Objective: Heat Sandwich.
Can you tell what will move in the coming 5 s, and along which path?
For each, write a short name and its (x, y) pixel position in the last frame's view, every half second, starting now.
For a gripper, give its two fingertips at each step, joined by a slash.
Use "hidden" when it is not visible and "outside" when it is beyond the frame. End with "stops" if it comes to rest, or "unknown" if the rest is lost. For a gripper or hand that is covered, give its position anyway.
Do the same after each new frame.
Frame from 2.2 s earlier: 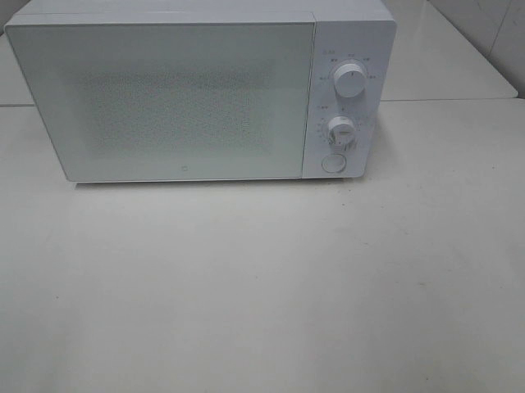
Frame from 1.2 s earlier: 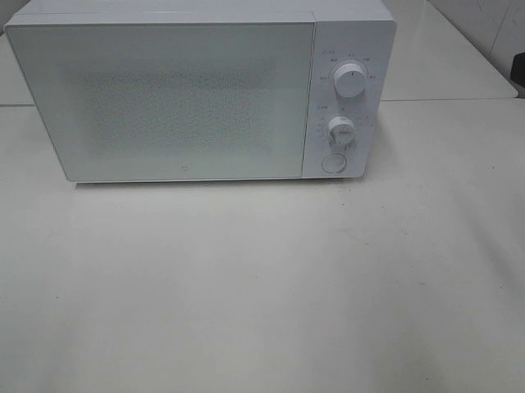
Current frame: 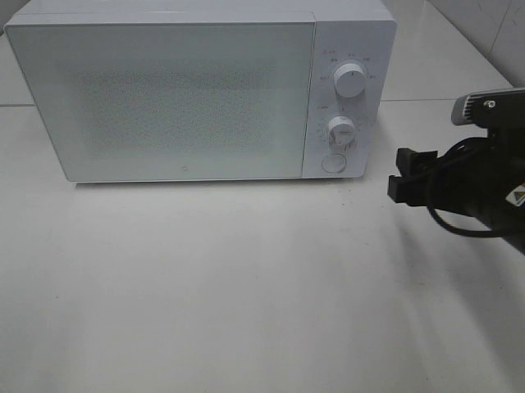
black robot gripper: (399, 160)/(404, 152) (360, 174)/(365, 168) (339, 178)/(343, 175) (342, 166)/(347, 170) (354, 178)/(357, 176) (367, 190)/(367, 182) (357, 197)/(357, 189) (348, 184)/(348, 177) (339, 171)/(339, 164) (335, 166)/(335, 159) (333, 164)/(333, 158)

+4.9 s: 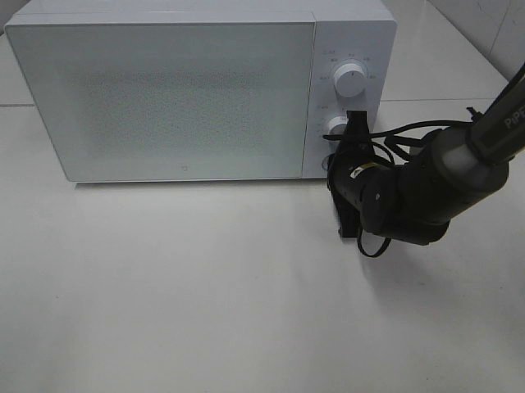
white microwave door: (171, 102) (171, 102) (139, 135) (107, 168) (92, 179) stops
black robot gripper: (333, 165)/(333, 158) (332, 164)/(332, 157) (331, 164)/(331, 157) (329, 164)/(329, 157) (330, 162)/(330, 155) (332, 167)/(332, 160) (331, 184)/(323, 163) (329, 203)/(311, 166) (326, 223)/(299, 169) (329, 233)/(357, 234) (367, 235)/(413, 254)

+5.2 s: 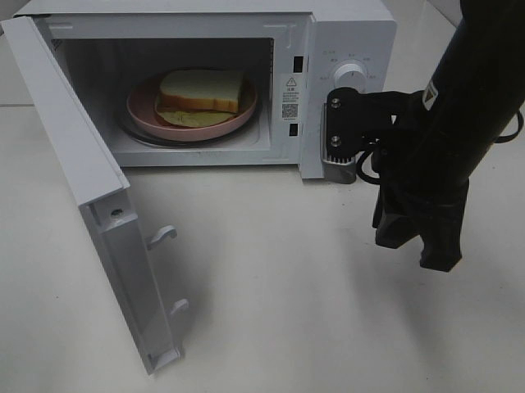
black robot gripper: (384, 236)/(435, 259) (378, 227)/(430, 241) (372, 218)/(426, 223) (357, 204)/(412, 202) (302, 173)/(347, 170) (252, 158)/(283, 151) (231, 157)/(252, 140) (214, 158)/(226, 132) (208, 153)/(216, 126) (204, 149)/(210, 122) (204, 142)/(208, 124)

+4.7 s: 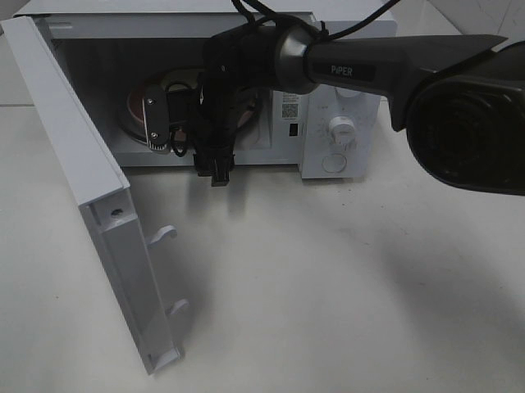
pink plate: (192, 107) (194, 105) (197, 107) (202, 111) (197, 119) (185, 116) (209, 128) (232, 139) (276, 160) (338, 186) (412, 202)
sandwich: (201, 97) (203, 96) (207, 97) (212, 102) (206, 107) (195, 106) (221, 117) (247, 128) (294, 147) (358, 171) (430, 188)
black robot gripper: (203, 147)/(208, 121) (204, 139)/(207, 126) (211, 137)/(213, 130) (221, 141)/(223, 133) (230, 147)/(231, 139) (233, 146)/(235, 138) (263, 160)/(265, 152) (294, 174)/(296, 166) (339, 204)/(340, 196) (396, 244)/(396, 236) (465, 267)/(464, 259)

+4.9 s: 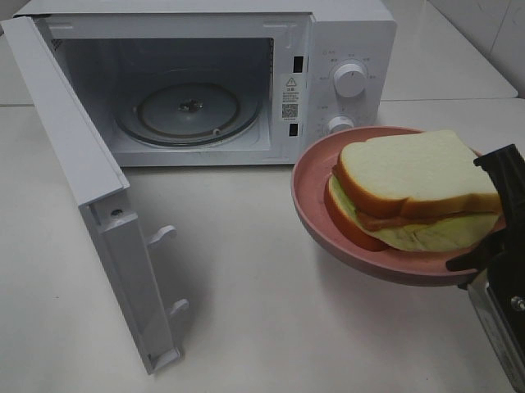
pink plate: (399, 205) (466, 189) (513, 183) (523, 173) (523, 164) hidden hidden hidden hidden hidden hidden
sandwich: (418, 191) (484, 178) (521, 172) (523, 168) hidden hidden hidden hidden hidden hidden hidden
black robot gripper: (452, 271)/(450, 264) (513, 252)/(513, 243) (523, 239)/(523, 230) (523, 223)/(523, 215) (523, 205)/(523, 197) (523, 201)/(523, 193) (523, 209)/(523, 201) (523, 233)/(523, 225) (523, 273)/(523, 264) (523, 274)/(523, 255) (515, 269)/(513, 239)

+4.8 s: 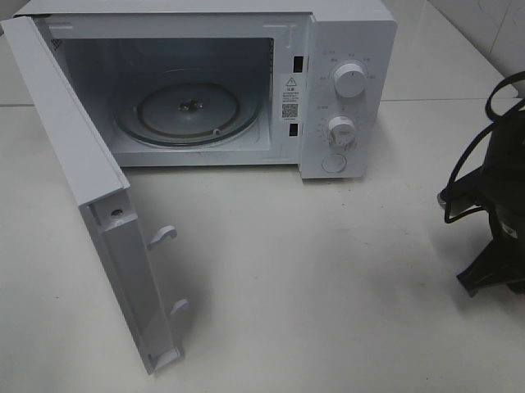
black robot gripper: (523, 274)/(523, 250) (499, 260)/(496, 224) (486, 246)/(495, 198) outside outside outside outside outside outside outside outside

